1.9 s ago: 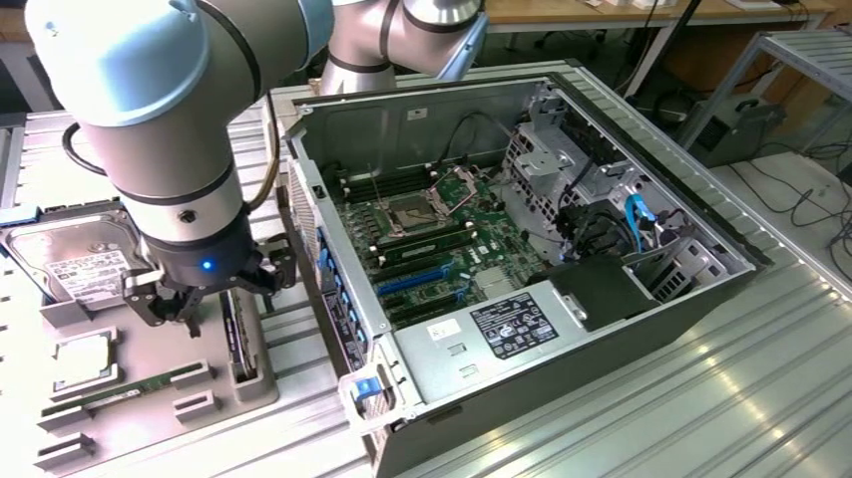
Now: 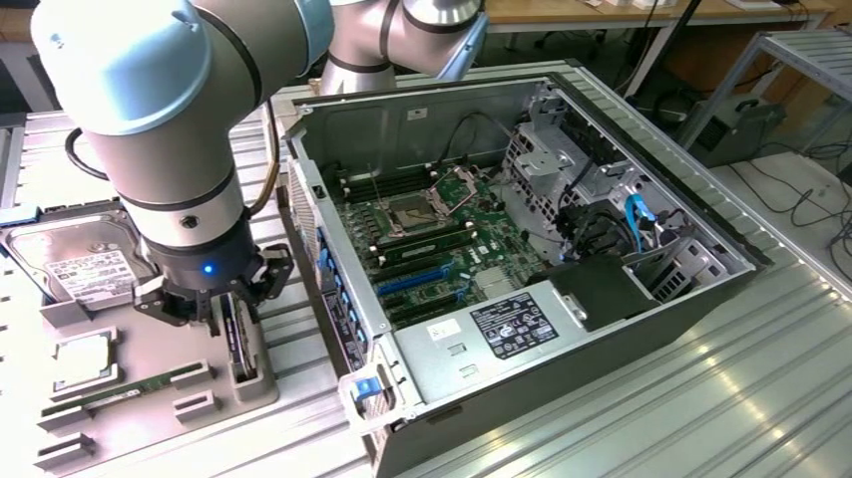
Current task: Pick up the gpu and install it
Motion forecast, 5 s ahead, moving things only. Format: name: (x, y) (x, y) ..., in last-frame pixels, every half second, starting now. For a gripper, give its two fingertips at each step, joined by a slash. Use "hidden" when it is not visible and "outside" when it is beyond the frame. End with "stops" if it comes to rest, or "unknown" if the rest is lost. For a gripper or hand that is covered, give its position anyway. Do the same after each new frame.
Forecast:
graphics card with black fan: (236, 327) (236, 327) (236, 327) (235, 325) (234, 322) (232, 318) (231, 315) (229, 310) (226, 304) (223, 298) (221, 294)
gripper: (253, 318)/(218, 329) (245, 321)/(227, 327) (245, 321)/(227, 327) (245, 321)/(227, 327) (245, 321)/(227, 327) (244, 317)/(226, 323) (241, 309)/(223, 315) (239, 304)/(221, 310) (237, 298)/(219, 304) (235, 292)/(216, 298) (234, 288)/(214, 294)

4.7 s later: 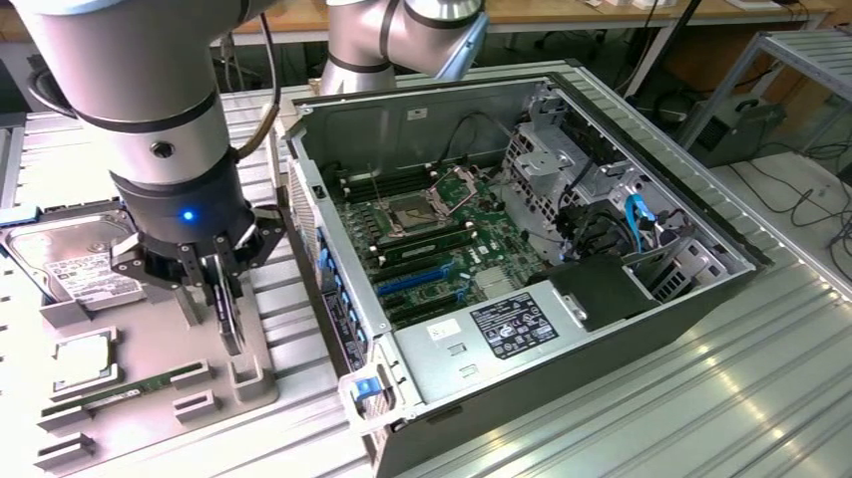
graphics card with black fan: (222, 296) (221, 292) (219, 287) (216, 279) (213, 272) (211, 266) (209, 260) (207, 253) (204, 247) (201, 238) (198, 230)
gripper: (235, 291)/(215, 296) (234, 287)/(214, 292) (233, 283)/(213, 289) (232, 281)/(211, 286) (227, 267)/(206, 273) (224, 257)/(202, 262) (222, 251)/(200, 257) (221, 246)/(198, 251) (219, 240)/(196, 246) (216, 232)/(193, 237) (213, 221)/(189, 227)

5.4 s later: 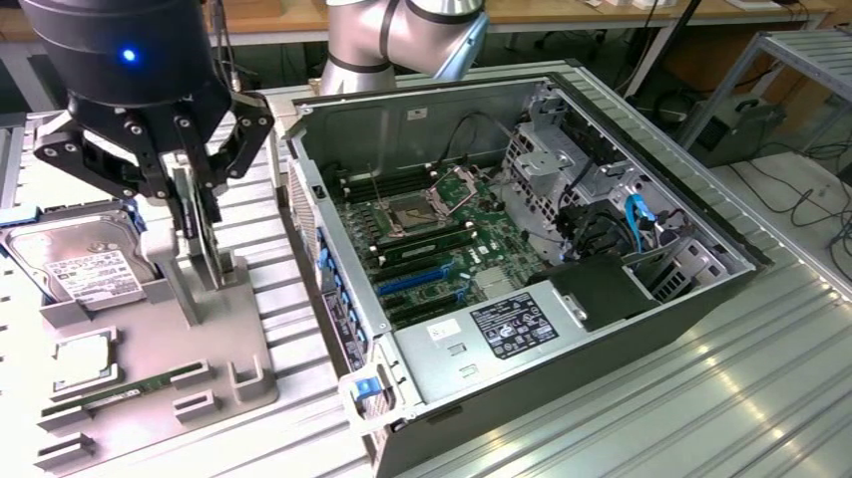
graphics card with black fan: (196, 219) (192, 207) (187, 193) (182, 178) (179, 168) (175, 158) (171, 148) (170, 146) (176, 145) (197, 141) (206, 140)
gripper: (211, 213)/(186, 218) (207, 202)/(181, 207) (203, 190)/(177, 195) (198, 171)/(170, 176) (193, 156)/(164, 161) (190, 146)/(161, 151) (190, 146)/(161, 151) (190, 146)/(161, 151) (200, 144)/(171, 149) (219, 142)/(191, 146) (223, 141)/(195, 146)

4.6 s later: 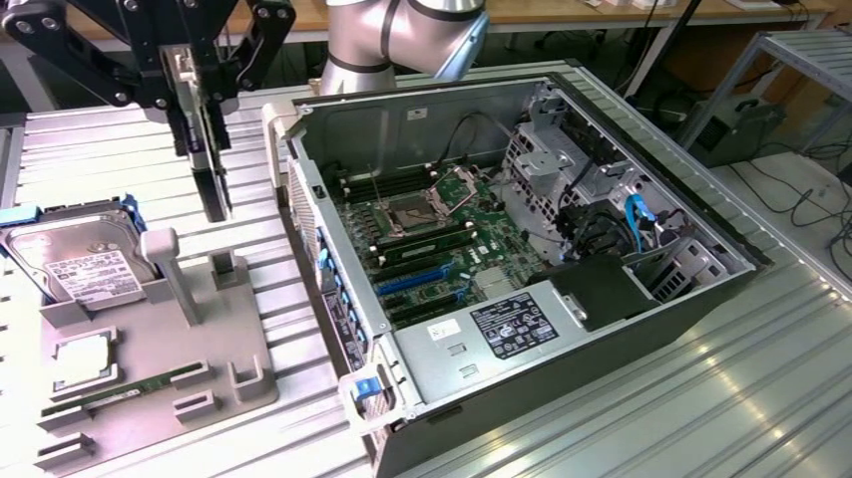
graphics card with black fan: (201, 141) (207, 140) (213, 139) (220, 138) (226, 137) (236, 135) (245, 134) (253, 133) (261, 133) (268, 131) (276, 131)
gripper: (220, 141)/(192, 146) (224, 141)/(196, 145) (228, 140)/(200, 145) (234, 140)/(206, 144) (240, 139)/(213, 143) (249, 137)/(223, 142) (258, 136)/(231, 140) (264, 135)/(238, 139) (270, 134)/(244, 139) (277, 133)/(251, 137) (284, 132)/(259, 136)

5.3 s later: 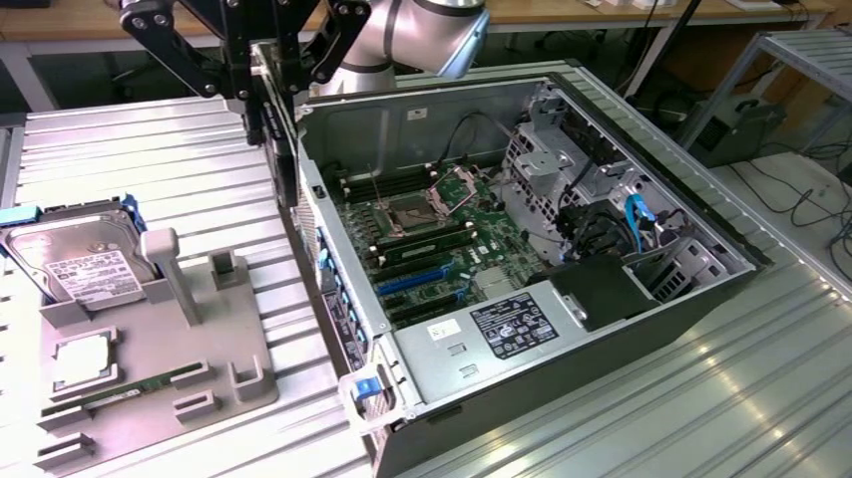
graphics card with black fan: (281, 130) (293, 129) (305, 127) (317, 125) (326, 123) (337, 122) (347, 120) (357, 119) (367, 118) (377, 117) (387, 115)
gripper: (289, 132)/(264, 136) (300, 130)/(275, 134) (311, 128)/(287, 132) (321, 127)/(298, 131) (331, 126)/(308, 129) (340, 124)/(317, 128) (351, 123)/(329, 126) (360, 121)/(338, 125) (370, 120)/(348, 123) (380, 118)/(359, 122) (391, 117)/(370, 120)

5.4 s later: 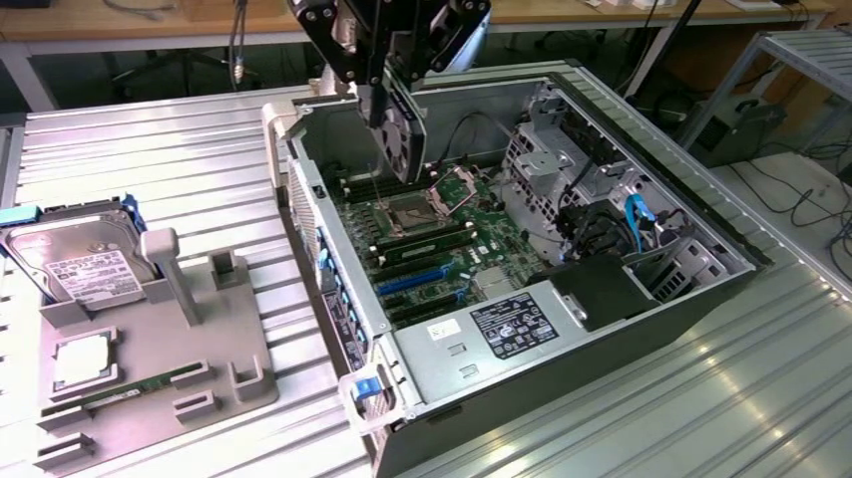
graphics card with black fan: (395, 114) (408, 112) (418, 112) (429, 111) (439, 110) (450, 108) (461, 107) (471, 105) (479, 104) (486, 103) (492, 102)
gripper: (398, 116)/(378, 119) (407, 115)/(387, 118) (417, 113)/(397, 117) (428, 112)/(408, 115) (440, 110)/(421, 113) (451, 108)/(432, 112) (461, 107)/(443, 110) (470, 106)/(452, 109) (479, 105)/(461, 107) (487, 103)/(470, 106) (494, 102)/(477, 105)

